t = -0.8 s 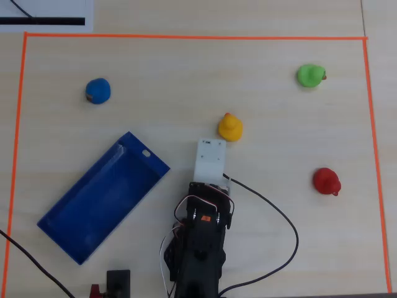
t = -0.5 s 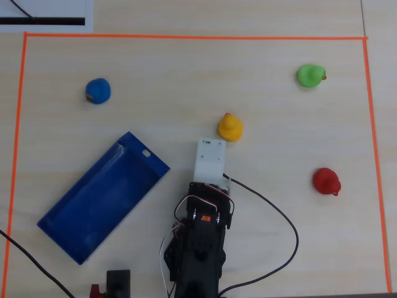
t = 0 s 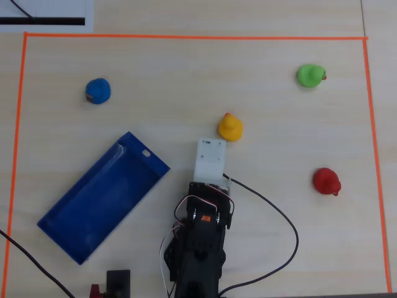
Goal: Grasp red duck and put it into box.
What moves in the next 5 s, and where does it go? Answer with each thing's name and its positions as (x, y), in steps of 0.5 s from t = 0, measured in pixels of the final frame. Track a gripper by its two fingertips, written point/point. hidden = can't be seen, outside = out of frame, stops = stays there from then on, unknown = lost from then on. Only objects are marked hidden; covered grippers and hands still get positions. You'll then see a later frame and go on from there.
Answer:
gripper: (208, 187)/(207, 187) (208, 187)/(207, 187) (208, 187)/(207, 187) (205, 186)/(203, 186) (219, 180)/(219, 180) (292, 150)/(273, 126) (372, 155)/(357, 114) (392, 184)/(381, 144) (386, 197)/(371, 159) (369, 191)/(354, 156) (356, 192)/(340, 161)

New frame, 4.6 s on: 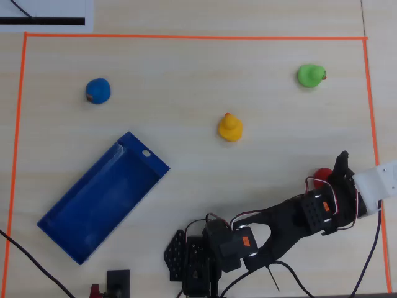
red duck: (327, 181) (327, 181) (327, 181) (329, 181) (338, 177) (263, 136) (164, 149) hidden (122, 197) stops
gripper: (366, 190)/(351, 156) (354, 194)/(336, 163) (342, 199)/(322, 171) (329, 192)/(319, 177) (334, 188)/(331, 182) (278, 135)/(275, 128) (165, 158)/(159, 153) (132, 187)/(125, 184) (135, 186)/(101, 175) (178, 128)/(177, 128) (204, 115)/(204, 115)

